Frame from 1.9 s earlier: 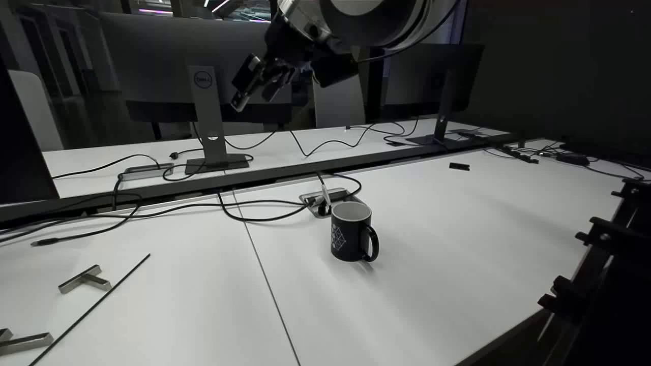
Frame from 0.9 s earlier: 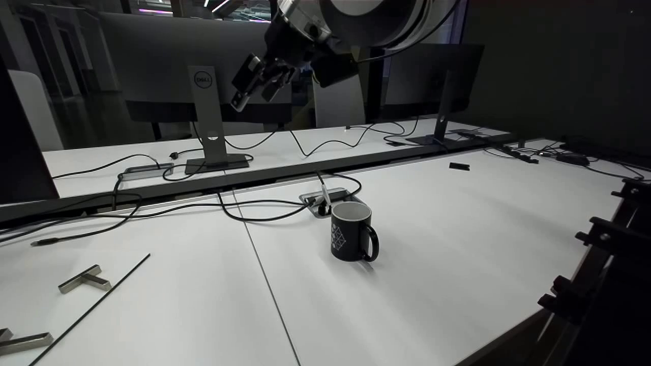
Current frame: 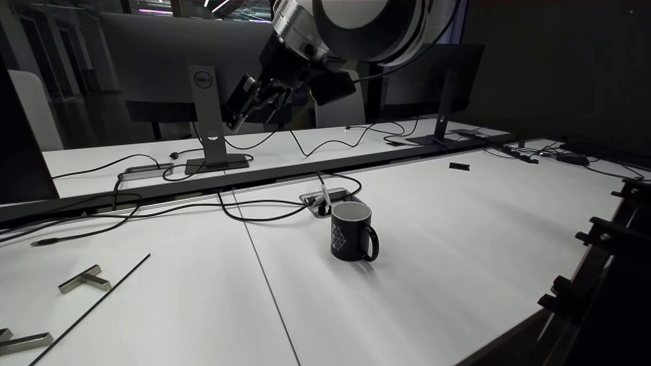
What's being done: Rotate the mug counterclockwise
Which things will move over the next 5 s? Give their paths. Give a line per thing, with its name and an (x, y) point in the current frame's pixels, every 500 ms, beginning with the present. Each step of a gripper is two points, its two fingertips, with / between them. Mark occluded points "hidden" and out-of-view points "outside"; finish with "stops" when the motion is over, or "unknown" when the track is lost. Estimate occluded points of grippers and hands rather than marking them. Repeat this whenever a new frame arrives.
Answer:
gripper: (258, 120)/(229, 129) (273, 142)/(244, 149) (277, 152)/(246, 156) (272, 173)/(255, 175) (282, 201)/(282, 201) (307, 216)/(307, 216) (310, 218)/(310, 218) (320, 225)/(320, 225) (330, 235)/(330, 235) (346, 236)/(346, 236) (351, 234)/(351, 234)

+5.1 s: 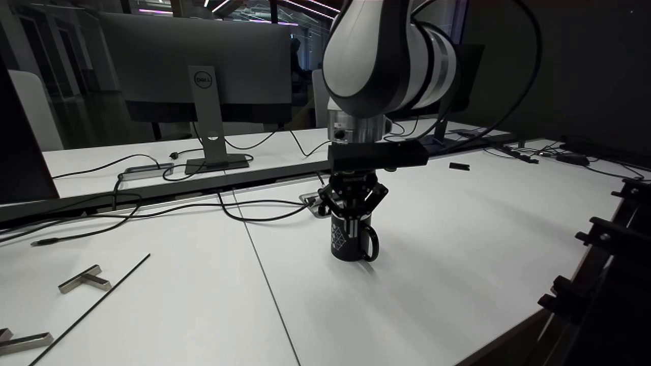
black patterned mug: (353, 232) (353, 232) (356, 233) (358, 233) (361, 233) (363, 232) (363, 232) (363, 232) (365, 231) (369, 231) (370, 230)
gripper: (351, 235)/(351, 235) (359, 236)/(359, 236) (364, 235)/(364, 235) (372, 238)/(372, 238) (382, 240)/(382, 240) (386, 233)/(385, 233) (387, 231)/(386, 231) (390, 233)/(390, 233) (395, 232)/(394, 232) (401, 226)/(400, 226) (398, 221)/(398, 221)

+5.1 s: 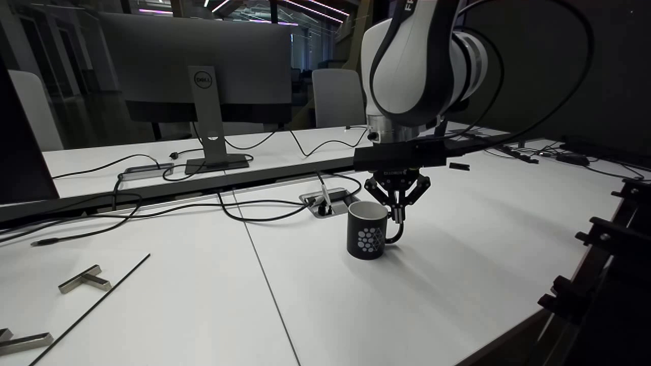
gripper: (398, 221)/(398, 221) (400, 219)/(400, 219) (400, 212)/(400, 212) (395, 210)/(395, 210) (394, 210)/(393, 210) (392, 227)/(391, 227) (394, 228)/(394, 228) (391, 221)/(390, 221) (389, 217)/(388, 217) (386, 212)/(385, 212) (380, 208)/(380, 208)

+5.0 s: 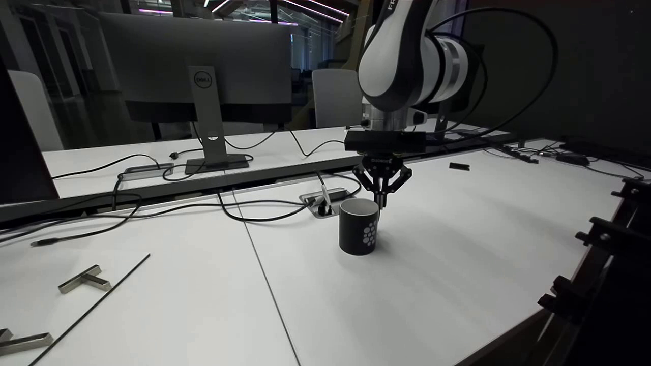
gripper: (380, 208)/(380, 208) (376, 206)/(376, 206) (375, 206)/(375, 206) (373, 204)/(373, 204) (370, 199)/(370, 199) (379, 203)/(379, 203) (382, 204)/(382, 204) (380, 207)/(379, 207) (374, 207)/(374, 207) (368, 205)/(368, 205) (360, 204)/(360, 204)

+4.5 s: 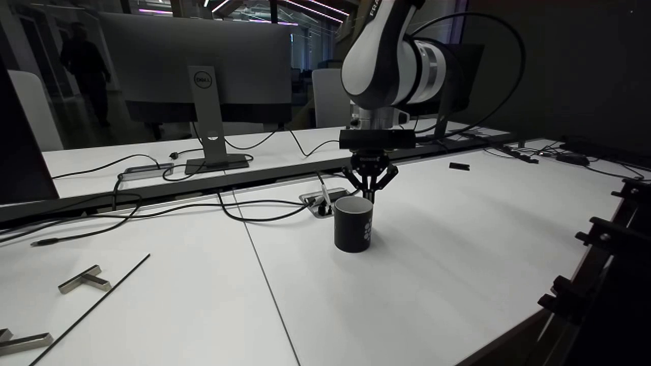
black patterned mug: (353, 224) (349, 224) (344, 224) (341, 223) (339, 222) (337, 221) (335, 221) (334, 221) (331, 220) (327, 220) (323, 220)
gripper: (369, 205)/(368, 205) (361, 204)/(360, 204) (353, 204)/(353, 204) (346, 204)/(346, 204) (341, 202)/(340, 202) (336, 198)/(335, 198) (332, 199)/(332, 199) (328, 199)/(328, 199) (323, 201)/(323, 201) (317, 203)/(316, 204) (311, 205)/(310, 205)

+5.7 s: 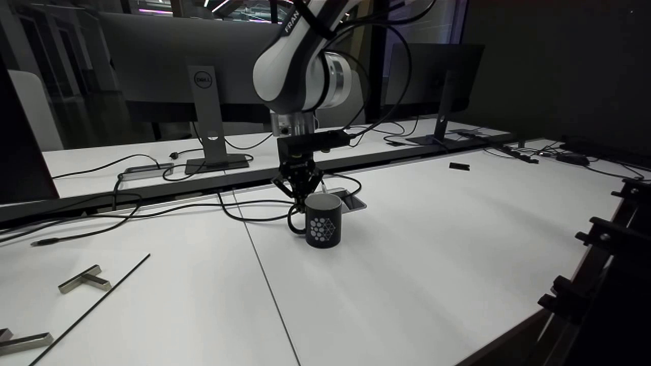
gripper: (304, 211)/(304, 212) (298, 215)/(298, 215) (294, 220)/(294, 220) (295, 227)/(294, 227) (293, 228)/(293, 228) (296, 230)/(296, 230) (303, 228)/(303, 228) (309, 221)/(308, 221) stops

